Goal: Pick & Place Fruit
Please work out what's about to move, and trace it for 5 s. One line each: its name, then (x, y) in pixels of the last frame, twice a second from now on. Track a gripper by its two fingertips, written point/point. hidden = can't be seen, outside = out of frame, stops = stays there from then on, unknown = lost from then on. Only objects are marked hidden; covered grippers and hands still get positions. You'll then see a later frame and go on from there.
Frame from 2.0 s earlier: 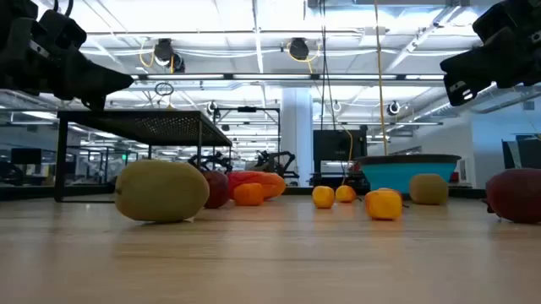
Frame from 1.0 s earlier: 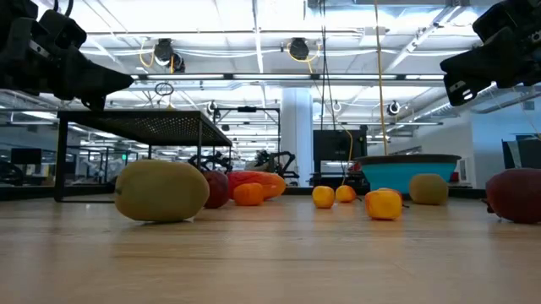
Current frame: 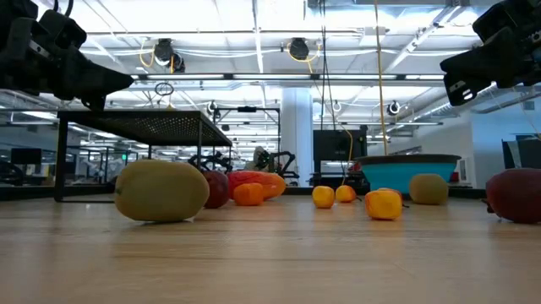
robot's left gripper: (132, 82)/(131, 81) (132, 82)/(131, 81) (132, 82)/(131, 81) (132, 82)/(131, 81) (132, 82)/(132, 81) (132, 82)/(132, 81) (133, 81)/(132, 80) (132, 82)/(132, 81) (132, 82)/(132, 81) (133, 77)/(132, 75) (134, 65)/(133, 63)
robot's right gripper: (443, 67)/(443, 67) (438, 56)/(438, 56) (436, 10)/(436, 10) (408, 41)/(408, 41) (387, 35)/(387, 35) (400, 77)/(400, 77) (456, 112)/(456, 112) (449, 115)/(458, 115) (445, 139)/(469, 138) (443, 163)/(470, 163) (440, 185)/(457, 188)

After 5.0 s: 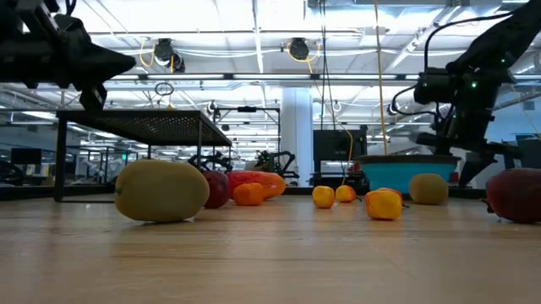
blue collapsible colander: (407, 176) (401, 174) (387, 141) (372, 99) (361, 51) (365, 20) (376, 2) (363, 13) (331, 57) (314, 65) (312, 47)
robot's left gripper: (134, 65)/(133, 63) (133, 48)/(132, 46) (133, 46)/(132, 44) (130, 27)/(129, 25) (129, 21)/(128, 19) (129, 21)/(128, 19) (129, 21)/(128, 19) (136, 37)/(135, 33) (140, 30)/(138, 17) (180, 10)/outside (216, 12)/(223, 7)
robot's right gripper: (440, 185)/(457, 188) (433, 184)/(434, 184) (417, 162)/(417, 162) (387, 113)/(387, 113) (371, 88)/(371, 88) (366, 17)/(366, 17) outside (365, 10)/(365, 10) (343, 86)/(343, 86) (331, 83)/(331, 83) (337, 56)/(337, 56)

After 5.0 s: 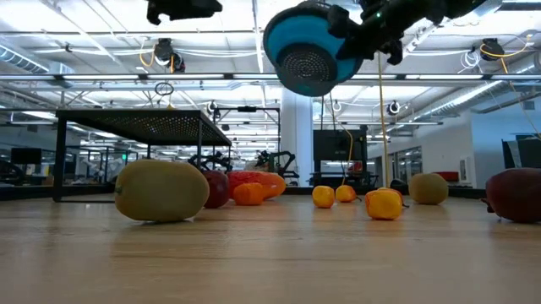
blue collapsible colander: (312, 47) (310, 38) (310, 37) (308, 37) (298, 41) (264, 41) (232, 40) (223, 43) (220, 47) (209, 61) (197, 71)
robot's left gripper: (216, 12)/(223, 7) (241, 19)/(257, 12) (268, 22)/(286, 17) (272, 23)/(277, 21) (266, 25)/(267, 24) (233, 18)/(234, 18) (195, 16)/(195, 16) (187, 33)/(187, 33) (190, 44)/(191, 44) (179, 61)/(179, 61) (165, 73)/(165, 73)
robot's right gripper: (337, 56)/(337, 56) (335, 41)/(335, 41) (335, 41)/(335, 41) (334, 41)/(334, 41) (324, 39)/(328, 41) (320, 33)/(332, 40) (331, 25)/(338, 30) outside (380, 20)/(380, 20) (395, 19)/(395, 19) (400, 25)/(400, 25)

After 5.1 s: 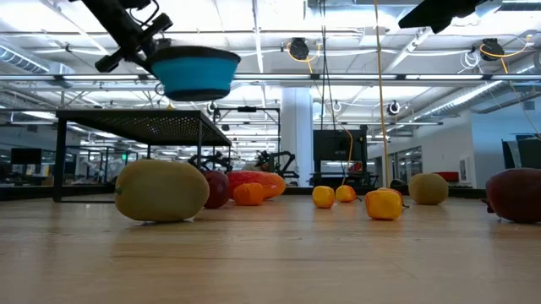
blue collapsible colander: (194, 73) (193, 84) (185, 89) (184, 94) (185, 99) (180, 101) stops
robot's left gripper: (164, 77)/(164, 77) (164, 85)/(164, 85) (157, 88)/(157, 88) (161, 96)/(162, 96) (159, 103)/(159, 103) (154, 106)/(156, 105) (150, 109)/(161, 104) (144, 106)/(161, 97) (139, 74)/(152, 65) (135, 41)/(136, 41) (119, 9)/(120, 9)

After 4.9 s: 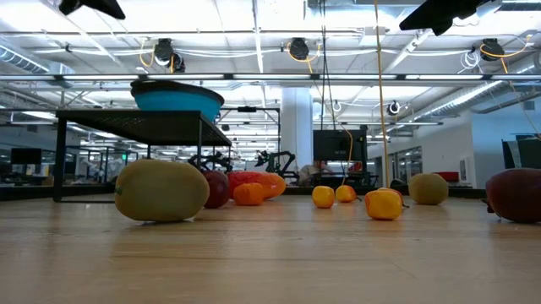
robot's left gripper: (123, 17)/(123, 17) outside outside outside (113, 2)/(113, 2) (113, 5)/(113, 5) (113, 5)/(113, 5) (113, 5)/(113, 5) (113, 2)/(113, 1) outside outside
robot's right gripper: (401, 27)/(401, 28) (401, 27)/(401, 28) (401, 27)/(401, 28) (401, 27)/(401, 28) (404, 34)/(404, 34) (404, 34)/(404, 34) (395, 26)/(395, 26) (380, 2)/(380, 2) (375, 2)/(375, 2) (353, 14)/(353, 14) (342, 12)/(342, 12)

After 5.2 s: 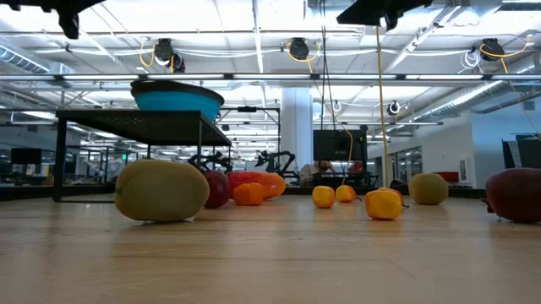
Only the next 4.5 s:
robot's left gripper: outside outside outside (134, 9)/(133, 7) (144, 20)/(144, 18) (130, 19)/(129, 17) (114, 16)/(113, 14) (113, 16)/(112, 14) (114, 11)/(113, 9) (113, 10)/(112, 8)
robot's right gripper: (337, 21)/(337, 21) (322, 47)/(322, 47) (300, 71)/(300, 71) (286, 90)/(286, 90) (278, 82)/(278, 84) (260, 105)/(260, 108) (250, 138)/(248, 139) (256, 153)/(255, 155) (261, 177)/(262, 179) (257, 179)/(260, 179)

